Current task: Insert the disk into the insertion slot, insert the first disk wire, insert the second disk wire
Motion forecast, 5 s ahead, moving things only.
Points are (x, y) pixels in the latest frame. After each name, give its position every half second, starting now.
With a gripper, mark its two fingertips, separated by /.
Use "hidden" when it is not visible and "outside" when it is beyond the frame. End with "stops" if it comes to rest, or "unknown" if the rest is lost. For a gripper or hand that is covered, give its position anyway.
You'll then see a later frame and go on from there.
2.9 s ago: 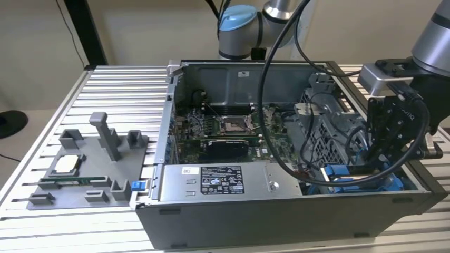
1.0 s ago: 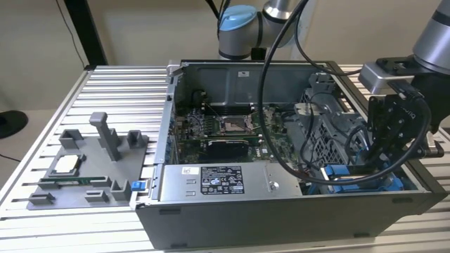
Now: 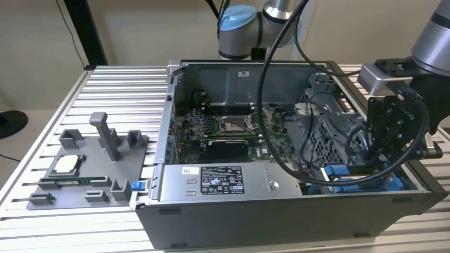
gripper: (372, 161)/(372, 161) (372, 161)/(372, 161) (371, 162)/(371, 162) (369, 164)/(369, 164) (368, 165)/(368, 165) (368, 165)/(368, 165) (369, 164)/(369, 164) (373, 159)/(373, 159) (378, 154)/(378, 154) (382, 148)/(382, 148) (385, 145)/(385, 145)

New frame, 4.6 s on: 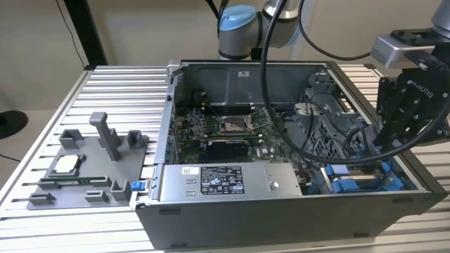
gripper: (383, 147)/(383, 147) (385, 145)/(385, 145) (385, 145)/(385, 145) (387, 142)/(387, 142) (387, 142)/(387, 142) (388, 141)/(388, 141) (388, 140)/(388, 140) (389, 140)/(389, 140) (389, 139)/(389, 139) (387, 136)/(387, 136) (388, 136)/(388, 136)

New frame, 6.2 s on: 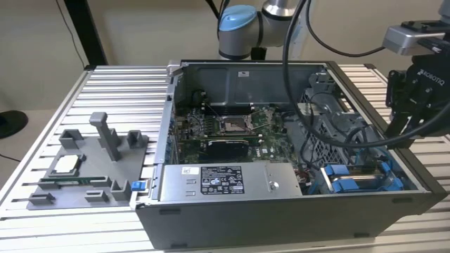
gripper: (383, 118)/(419, 152) (382, 120)/(418, 154) (382, 121)/(418, 155) (381, 121)/(417, 155) (394, 143)/(394, 143) (394, 141)/(394, 141) (398, 137)/(398, 137) (401, 134)/(401, 134) (400, 133)/(400, 133) (394, 135)/(394, 135) (385, 136)/(385, 136)

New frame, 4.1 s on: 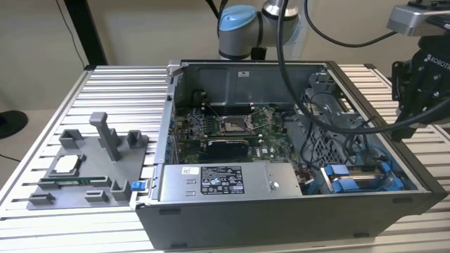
thin black disk data cable: (361, 127) (358, 127) (354, 127) (351, 128) (348, 128) (348, 129) (346, 130) (345, 132) stops
gripper: (399, 133)/(399, 133) (392, 135)/(392, 135) (383, 136)/(383, 136) (376, 137)/(376, 137) (371, 139)/(371, 139) (371, 138)/(371, 138) (369, 142)/(369, 142) (367, 145)/(367, 145) (365, 148)/(365, 148) (365, 149)/(365, 149) (362, 146)/(362, 146)

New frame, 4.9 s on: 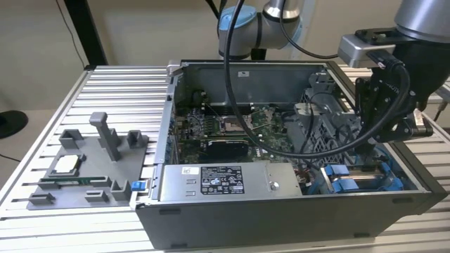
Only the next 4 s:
gripper: (362, 146)/(362, 146) (360, 147)/(360, 147) (358, 147)/(358, 147) (362, 148)/(362, 148) (365, 150)/(365, 150) (366, 154)/(366, 154) (367, 156)/(367, 156) stops

